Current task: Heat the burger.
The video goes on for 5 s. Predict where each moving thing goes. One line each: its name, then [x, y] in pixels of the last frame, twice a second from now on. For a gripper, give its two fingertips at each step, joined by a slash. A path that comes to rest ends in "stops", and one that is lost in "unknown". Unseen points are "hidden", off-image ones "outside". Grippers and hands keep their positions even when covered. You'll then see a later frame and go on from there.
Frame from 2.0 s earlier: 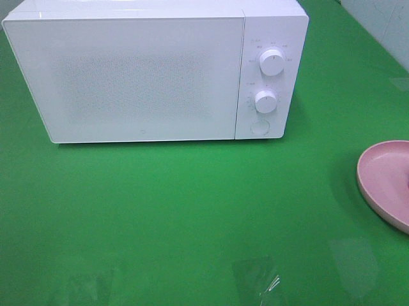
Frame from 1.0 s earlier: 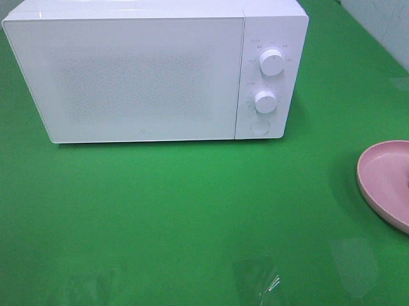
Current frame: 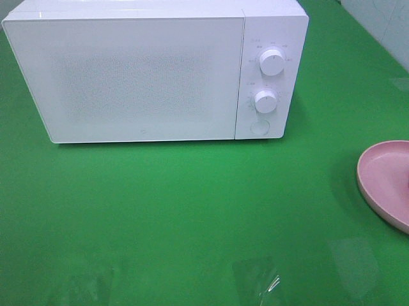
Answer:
black robot gripper: outside outside outside [395, 45]/[401, 44] [392, 59]/[398, 57] [336, 76]/[342, 74] [290, 113]/[297, 112] [296, 112]/[302, 109] [302, 111]/[307, 106] [302, 133]/[305, 128] [292, 157]/[293, 152]

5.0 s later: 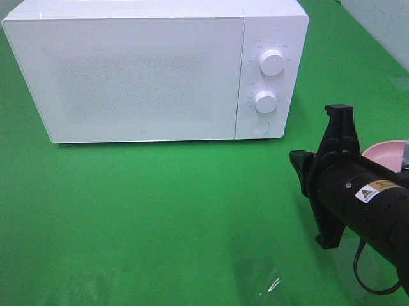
white microwave door: [130, 80] [130, 80] [130, 80] [130, 80] [130, 80] [130, 80] [130, 80] [130, 80] [130, 80] [130, 82] [124, 92]
black robot gripper: [292, 157]/[293, 152] [285, 166]/[285, 161] [274, 154]/[275, 149] [269, 144]/[270, 139] [266, 137]/[266, 132] [263, 133]/[264, 128] [261, 130]/[261, 126] [259, 129]/[259, 124] stops

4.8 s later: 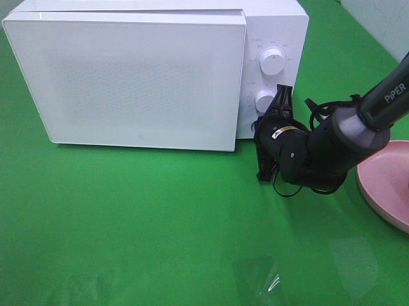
white microwave door: [131, 84] [112, 103] [94, 122] [75, 141] stops
black robot gripper: [256, 128]/[258, 124] [256, 128]/[257, 124] [256, 129]/[257, 124] [256, 129]/[257, 124] [264, 122]/[265, 117] [256, 123]/[256, 119] [282, 154]/[284, 152] [316, 192]/[322, 191] [337, 214]/[345, 215] outside outside

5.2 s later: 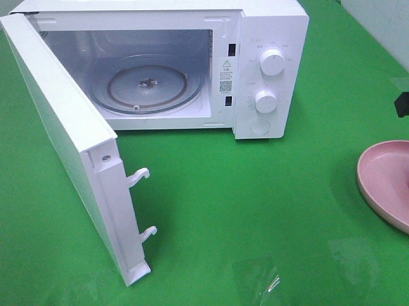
black robot gripper: outside [382, 168]/[408, 168] [369, 179]/[408, 178] [353, 194]/[407, 191] [351, 202]/[402, 198] [359, 206]/[393, 202] [366, 209]/[386, 204] [373, 205]/[384, 201] [379, 204]/[389, 199] [386, 202]/[394, 198] [388, 205]/[396, 200]

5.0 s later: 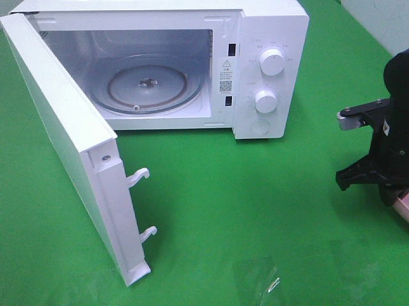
black robot gripper: [388, 205]/[396, 200] [391, 202]/[399, 197] [399, 194]/[406, 190] [407, 190]/[408, 186] [408, 199]/[408, 195] [406, 210]/[408, 206] [404, 215]/[408, 211] outside outside outside outside

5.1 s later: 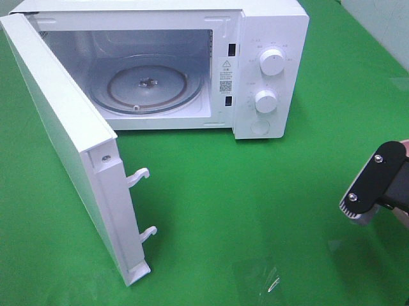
pink plate: [408, 189] [408, 187] [400, 176] [391, 173] [383, 179] [367, 179] [344, 178] [322, 180] [299, 182] [297, 184] [292, 183]
burger: hidden [408, 158] [408, 147] [407, 144] [398, 149] [379, 146] [354, 141] [328, 140] [301, 140] [296, 143] [288, 143]
black robot gripper: outside outside outside outside outside [407, 220]/[408, 211] [396, 222]/[397, 213] [374, 226]/[376, 216] [353, 229]/[355, 219] [352, 227]/[355, 216] [351, 221]/[354, 210]

